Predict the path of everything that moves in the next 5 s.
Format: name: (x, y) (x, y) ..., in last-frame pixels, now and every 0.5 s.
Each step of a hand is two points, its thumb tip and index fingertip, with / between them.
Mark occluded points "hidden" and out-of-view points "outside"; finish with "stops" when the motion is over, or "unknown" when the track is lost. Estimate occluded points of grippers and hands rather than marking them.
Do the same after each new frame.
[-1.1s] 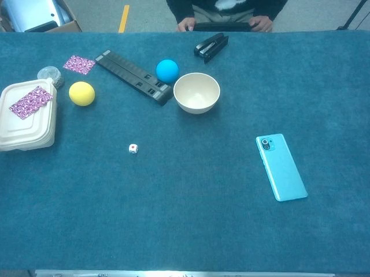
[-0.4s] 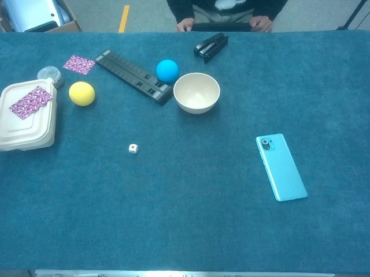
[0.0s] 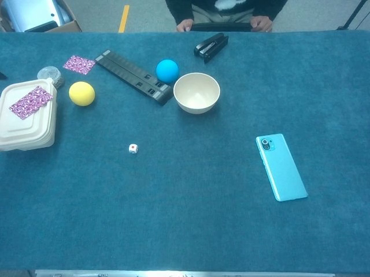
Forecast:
small white die: (134, 149) (134, 149) (134, 149) (134, 149) (134, 149) (134, 148) (134, 143) (134, 139) (134, 138) (134, 137) (133, 132)
robot hand: (0, 103)/(7, 78) (34, 134)/(57, 113) (54, 156)/(79, 138) (82, 168)/(106, 145) (102, 173)/(125, 151) (114, 174)/(136, 154) (116, 167)/(136, 148) (117, 163)/(136, 144) (117, 163)/(136, 144) (119, 161)/(136, 143) (118, 154)/(136, 136)
human hand on the right: (253, 26)/(253, 31) (253, 27)/(253, 31) (253, 27)/(253, 31) (254, 27)/(253, 31) (254, 27)/(253, 31) (253, 27)/(252, 31) (253, 27)/(253, 31) (254, 26)/(254, 31) (256, 26)/(254, 31) (252, 30)/(260, 32) (250, 31)/(260, 33)

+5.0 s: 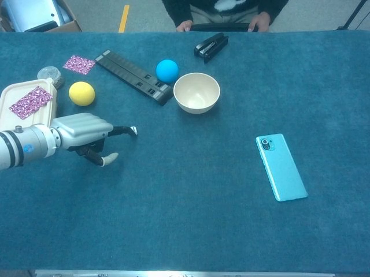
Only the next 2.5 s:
robot hand: (118, 154)/(136, 136) (117, 149)/(134, 130) (115, 145)/(131, 126) (99, 126)/(115, 102) (49, 91)/(60, 66) (3, 76)/(6, 55)
human hand on the right: (250, 31)/(260, 33) (245, 17)/(253, 32) (246, 19)/(253, 32) (248, 23)/(250, 32) (243, 27)/(247, 32) outside

